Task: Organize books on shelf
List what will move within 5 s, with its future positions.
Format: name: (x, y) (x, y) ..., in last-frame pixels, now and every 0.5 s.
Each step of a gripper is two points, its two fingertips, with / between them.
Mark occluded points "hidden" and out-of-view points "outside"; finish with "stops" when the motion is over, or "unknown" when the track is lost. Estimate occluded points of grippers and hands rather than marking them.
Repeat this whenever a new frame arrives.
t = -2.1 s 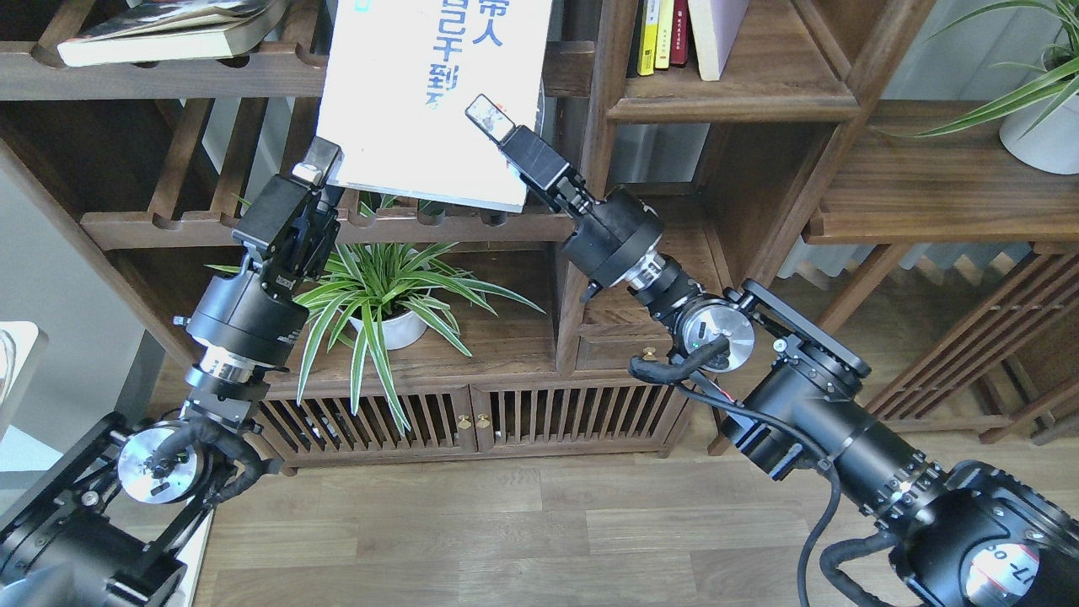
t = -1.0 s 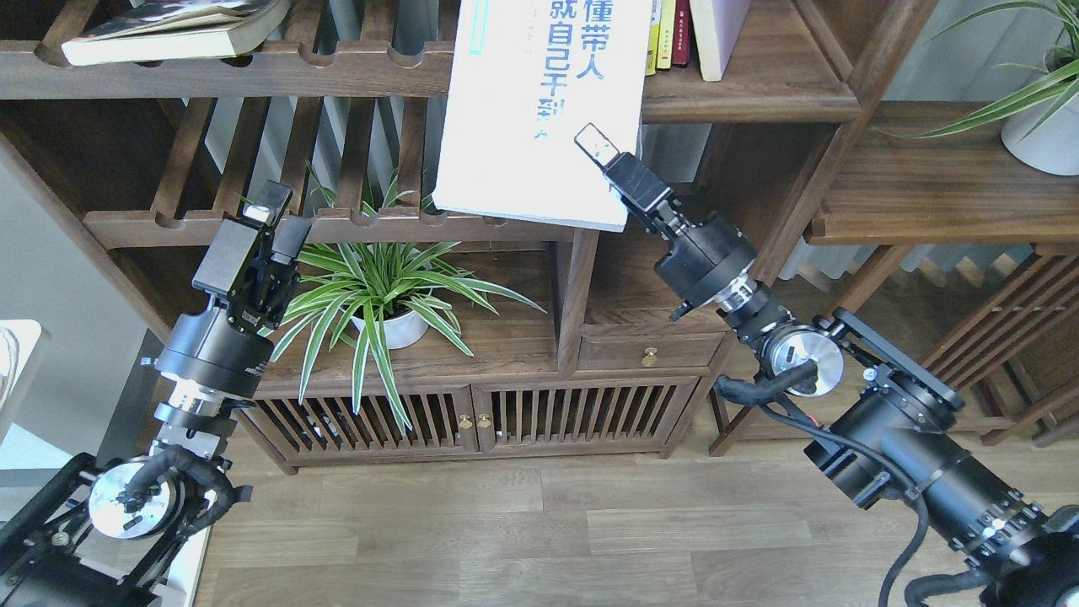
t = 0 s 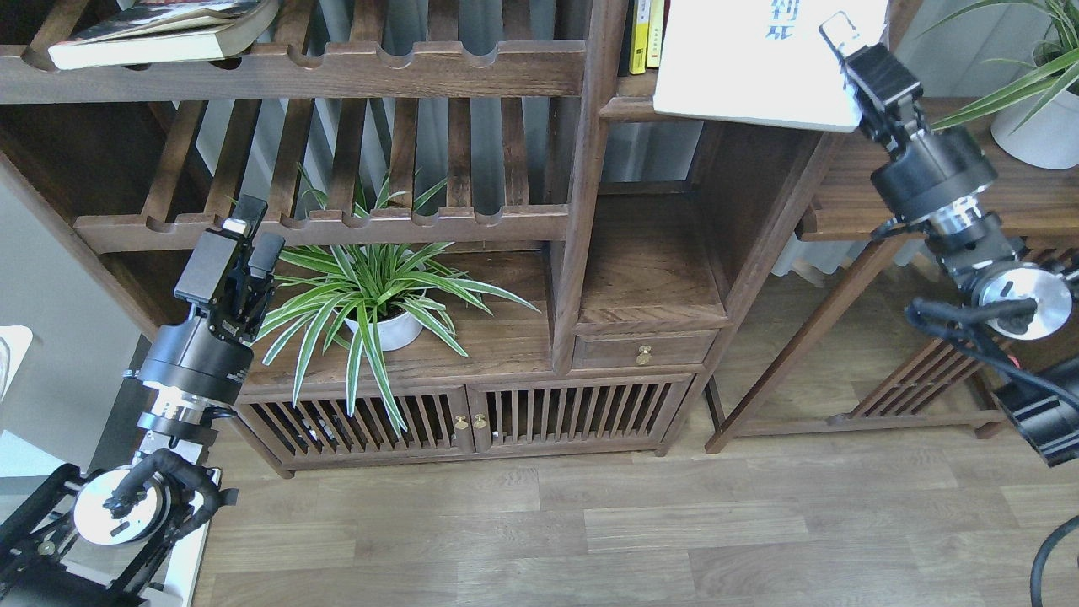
white book with blue Chinese lettering: (769, 34) (799, 2) hidden hidden (781, 7) (758, 7) (742, 3) hidden (783, 59) stops
robot's left gripper: (245, 200)/(324, 230) (243, 205)/(321, 234) (249, 207)/(327, 237) (250, 207)/(327, 237) (254, 208)/(330, 238) (252, 208)/(329, 238) (255, 209)/(332, 240) (260, 211)/(335, 242) (260, 209)/(335, 240) (260, 202)/(335, 232) (238, 148)/(319, 180)
robot's right gripper: (832, 36)/(828, 39) outside outside outside outside outside outside outside outside outside outside

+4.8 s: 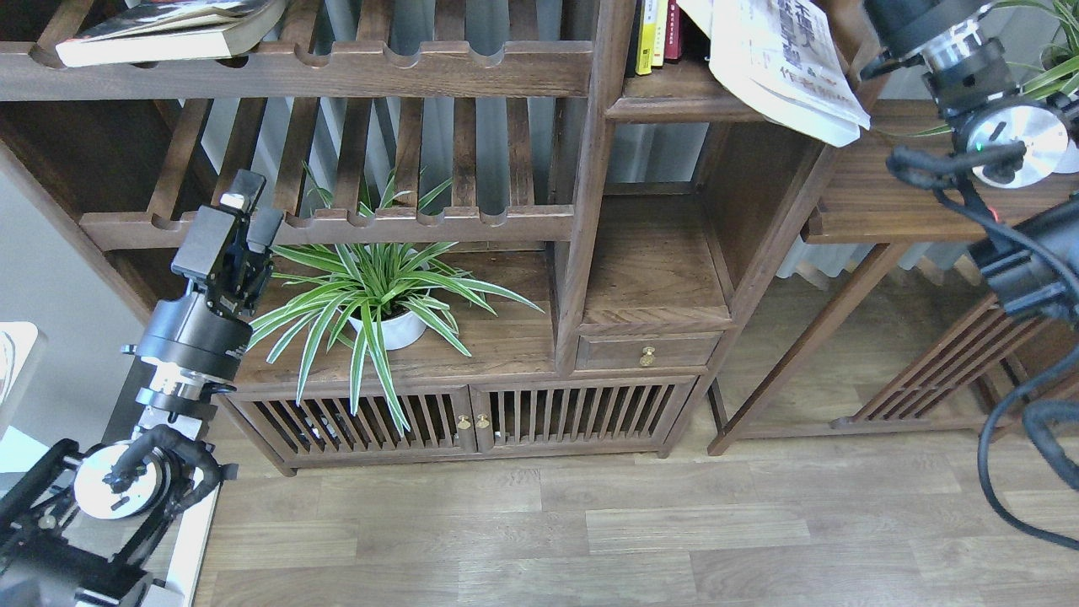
robot's left gripper: (243, 175)/(321, 206) (227, 109)/(313, 142) (183, 41)/(273, 74) (145, 13)/(237, 39) (134, 51)/(214, 59) (117, 35)/(197, 40) outside (77, 14)/(163, 13) (83, 51)/(164, 47) (84, 39)/(156, 35) (85, 58)/(150, 53)
robot's right gripper: outside outside/(719, 6) (765, 45)/(693, 120) (748, 82)/(677, 147) (703, 149)/(639, 209) (686, 144)/(623, 207) (683, 111)/(618, 177) (684, 109)/(619, 175) (684, 110)/(619, 176) (685, 100)/(619, 166) (684, 85)/(616, 154)

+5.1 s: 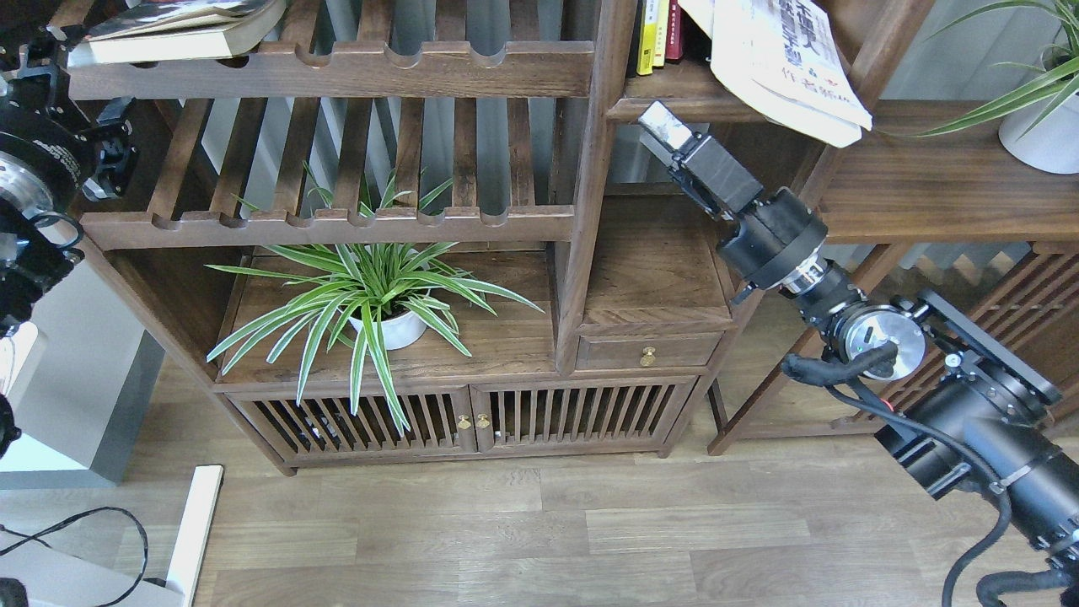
book with dark cloudy sky cover: (177, 24) (177, 24) (179, 24) (181, 24) (201, 22) (223, 21) (275, 35) (304, 64) (318, 69) (350, 77) (381, 85)
robot's left gripper: (87, 60)/(152, 55) (110, 42)/(170, 39) (123, 47)/(158, 45) (134, 49)/(136, 49) outside (161, 25)/(161, 25) (229, 51)/(229, 51) (250, 100)/(250, 100) (268, 104)/(268, 104) (282, 106)/(282, 106) (324, 136)/(324, 136)
robot's right gripper: (683, 83)/(616, 152) (684, 83)/(617, 152) (684, 83)/(616, 152) (684, 81)/(616, 150) (684, 80)/(617, 149) (644, 41)/(574, 114) (611, 41)/(541, 116) (579, 50)/(512, 127) (515, 55)/(449, 137) (449, 46)/(383, 136) (408, 48)/(352, 131)

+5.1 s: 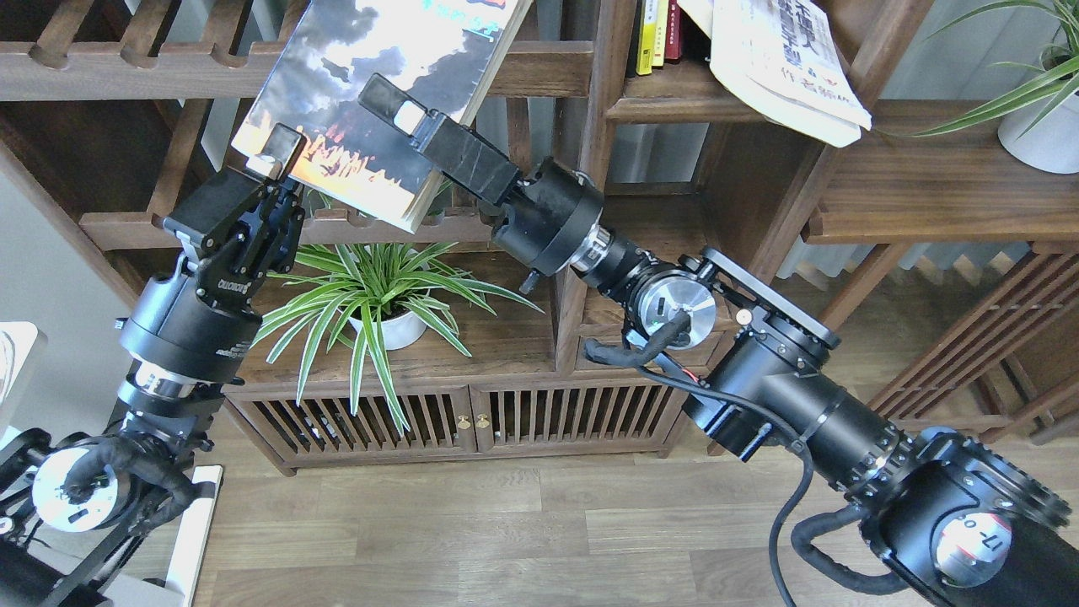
book with dark cloudy sky cover: (386, 86) (397, 87) (400, 89) (429, 85) (565, 54) (691, 54) hidden hidden hidden hidden hidden
robot's left gripper: (329, 139)/(329, 139) (338, 142)/(349, 150) (254, 124)/(345, 177) (220, 134)/(320, 183) (170, 162)/(268, 200) (161, 174)/(257, 210) (164, 183)/(259, 218) (173, 193)/(267, 227) (176, 204)/(268, 238) stops
robot's right gripper: (401, 47)/(350, 123) (373, 66)/(360, 86) (381, 86)/(378, 91) (401, 94)/(397, 99) (537, 56)/(533, 61) (678, 57)/(673, 61) (724, 10)/(719, 15) outside outside outside outside

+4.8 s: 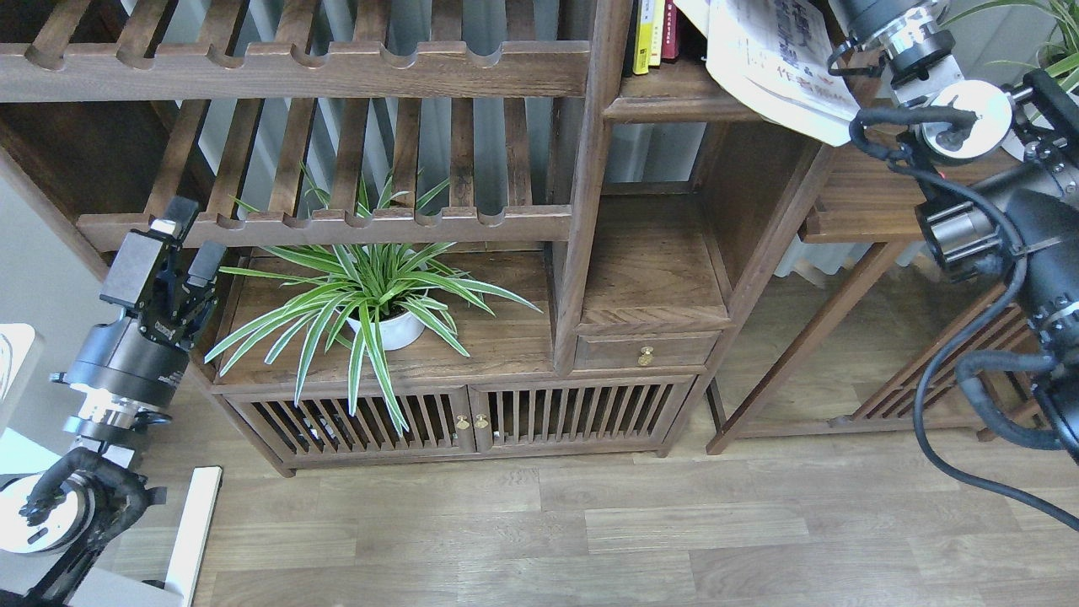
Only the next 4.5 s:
robot's left gripper: (176, 204)/(268, 238) (175, 207)/(267, 241) (174, 210)/(266, 243) (172, 212)/(264, 245) (172, 210)/(264, 242) (169, 211)/(261, 244) (162, 180)/(258, 213) (164, 92)/(269, 134) (247, 55)/(350, 116) (300, 24)/(403, 94)
robot's right gripper: outside outside outside outside outside outside outside outside (864, 20)/(792, 104) (855, 35)/(784, 119)

